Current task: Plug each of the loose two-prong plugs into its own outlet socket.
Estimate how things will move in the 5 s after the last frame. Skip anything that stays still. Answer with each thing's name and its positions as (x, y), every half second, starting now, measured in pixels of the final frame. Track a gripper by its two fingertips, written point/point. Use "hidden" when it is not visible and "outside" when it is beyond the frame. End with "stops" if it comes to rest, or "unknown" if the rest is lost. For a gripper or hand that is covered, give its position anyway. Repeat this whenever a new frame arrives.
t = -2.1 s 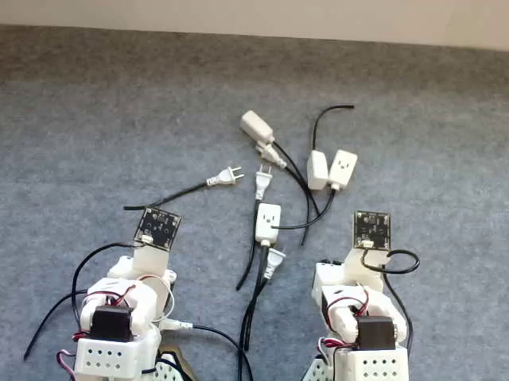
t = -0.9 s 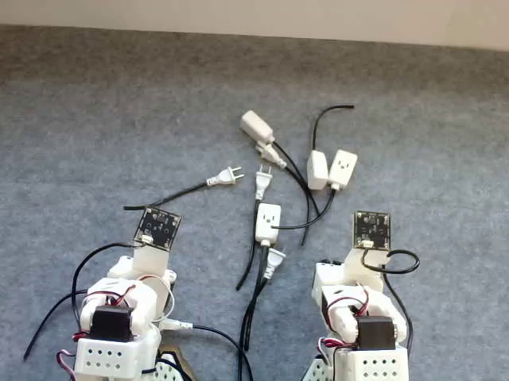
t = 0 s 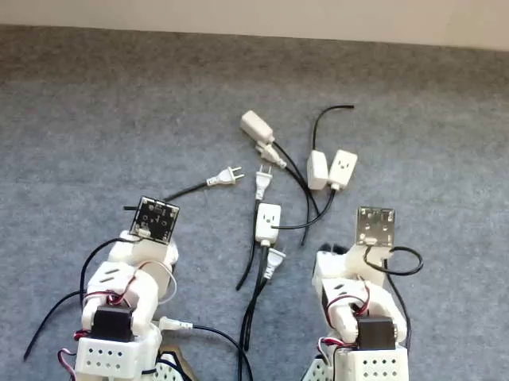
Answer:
white two-prong plug with black cord: (196, 332) (196, 332) (196, 332) (196, 332) (196, 332) (196, 332) (196, 332) (199, 329) (234, 294) (284, 251) (318, 263)
left gripper: (147, 229)/(152, 229) (149, 164)/(154, 164) (148, 191)/(153, 192) (149, 223)/(155, 227) (151, 255)/(157, 263) (164, 293)/(166, 308) (175, 314)/(173, 331) (180, 315)/(178, 328) (213, 282)/(212, 293) (260, 243)/(260, 253) (293, 255)/(292, 265)
right gripper: (326, 244)/(335, 244) (341, 169)/(349, 169) (333, 224)/(342, 224) (334, 247)/(343, 247) (335, 270)/(343, 270) (335, 282)/(344, 282) (335, 284)/(344, 284) (335, 284)/(344, 284) (343, 280)/(352, 280) (361, 272)/(370, 273) (395, 262)/(404, 264)

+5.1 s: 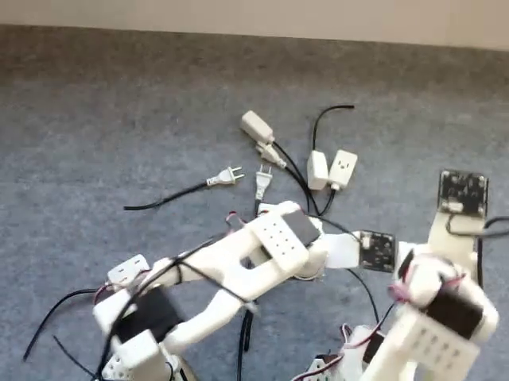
white outlet socket with black cord: (111, 283) (111, 283) (111, 283) (111, 283) (111, 283) (111, 283) (111, 283) (111, 283) (110, 282) (114, 285) (115, 273)
left gripper: (299, 257)/(298, 268) (286, 240)/(287, 255) (219, 192)/(229, 207) (123, 183)/(139, 197) (100, 238)/(116, 254) (112, 271)/(127, 287) (121, 270)/(134, 287) (118, 266)/(130, 283) (113, 271)/(125, 287) (111, 280)/(120, 291) (113, 271)/(119, 279)
right gripper: (402, 260)/(410, 263) (401, 258)/(410, 257) (393, 257)/(402, 257) (373, 260)/(382, 260) (351, 275)/(360, 275) (341, 285)/(350, 283) (340, 285)/(349, 283) stops

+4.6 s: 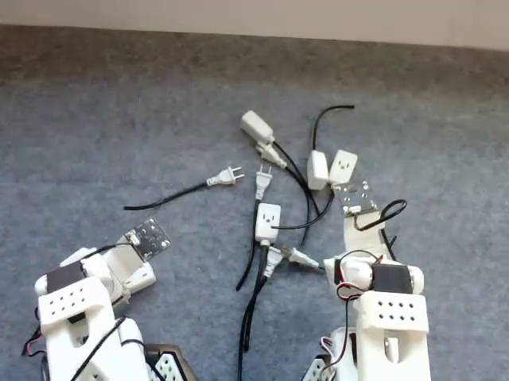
white outlet socket with black cord: (115, 286) (115, 270) (123, 261) (126, 259) (124, 261) (123, 264) (135, 269) (167, 280) (200, 291) (201, 288) (202, 292)
left gripper: (111, 282)/(118, 291) (114, 268)/(119, 275) (120, 259)/(125, 266) (123, 256)/(128, 264) (122, 258)/(127, 265) (121, 259)/(126, 266) (133, 264)/(137, 272) (165, 276)/(167, 286) (196, 287)/(196, 299) (172, 251)/(197, 268) (139, 229)/(164, 236)
right gripper: (340, 285)/(349, 283) (338, 289)/(347, 287) (338, 289)/(347, 287) (338, 289)/(347, 287) (338, 289)/(347, 287) (338, 289)/(347, 287) (338, 289)/(347, 287) (338, 289)/(347, 287) (338, 289)/(347, 287) (328, 282)/(340, 276) (314, 273)/(330, 261)

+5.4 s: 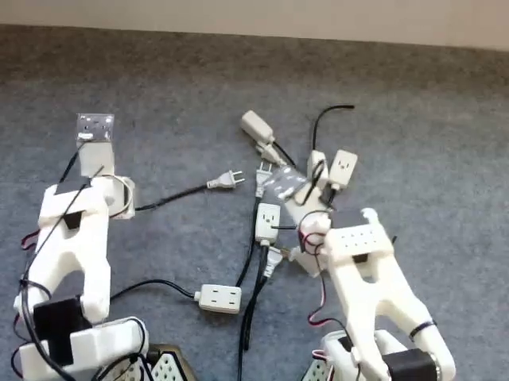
white two-prong plug with black cord: (324, 262) (324, 263) (321, 273) (322, 279) (322, 280) (322, 275) (315, 250) (285, 231) (258, 238) (249, 250) (247, 254)
left gripper: (113, 211)/(137, 210) (113, 212)/(142, 209) (113, 212)/(143, 209) (113, 212)/(143, 209) (113, 212)/(143, 209) (114, 207)/(144, 206) (117, 179)/(154, 187) (116, 153)/(176, 170) (124, 196)/(194, 224) (135, 203)/(210, 235) (139, 207)/(214, 239)
right gripper: (303, 266)/(323, 248) (302, 268)/(316, 252) (305, 277)/(314, 265) (304, 284)/(310, 274) (303, 284)/(310, 275) (304, 278)/(310, 269) (297, 249)/(304, 242) (263, 226)/(272, 218) (233, 237)/(241, 229) (226, 251)/(233, 242) (225, 255)/(231, 246)

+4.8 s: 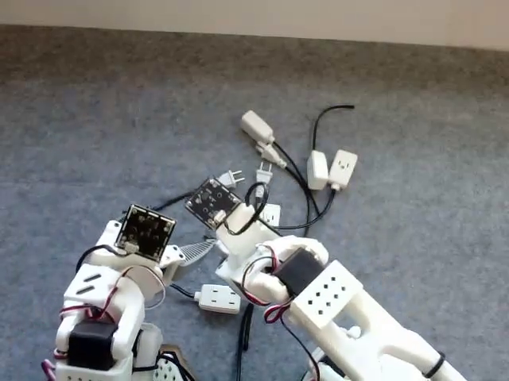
white two-prong plug with black cord: (246, 255) (249, 252) (252, 244) (263, 252) (260, 253) (257, 252) (257, 261) (255, 273) (253, 286) (247, 300) (240, 308)
left gripper: (140, 208)/(216, 240) (138, 206)/(212, 237) (155, 218)/(218, 256) (92, 199)/(174, 209) (64, 177)/(150, 186) (27, 169)/(96, 182) (5, 174)/(64, 188) (8, 174)/(67, 187) (11, 170)/(70, 183) (14, 167)/(73, 180) (15, 167)/(74, 180)
right gripper: (224, 256)/(231, 247) (225, 253)/(231, 244) (227, 248)/(234, 239) (240, 263)/(245, 253) (244, 270)/(245, 260) (243, 269)/(244, 259) (236, 264)/(241, 258) (228, 266)/(237, 265) (225, 278)/(235, 278) (219, 292)/(229, 292) (212, 301)/(222, 302)

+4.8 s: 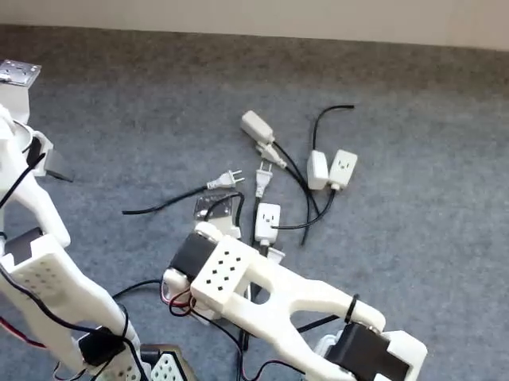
white two-prong plug with black cord: (240, 309) (240, 308) (241, 272) (242, 235) (244, 248) (246, 259) (246, 262) (244, 264) (245, 263) (247, 264) (266, 274)
left gripper: (15, 167)/(74, 180) (15, 167)/(74, 180) (43, 167)/(89, 178) (70, 167)/(104, 176) (121, 199)/(181, 217) (141, 216)/(206, 244) (145, 220)/(210, 249) (146, 221)/(212, 248) (142, 220)/(204, 246) (134, 212)/(196, 235) (116, 183)/(190, 196)
right gripper: (212, 302)/(222, 302) (212, 301)/(222, 302) (216, 266)/(224, 263) (219, 231)/(227, 224) (222, 247)/(229, 238) (223, 258)/(230, 249) (222, 261)/(229, 252) (221, 262)/(228, 254) (222, 261)/(229, 252) (227, 260)/(234, 251) (251, 265)/(259, 256)

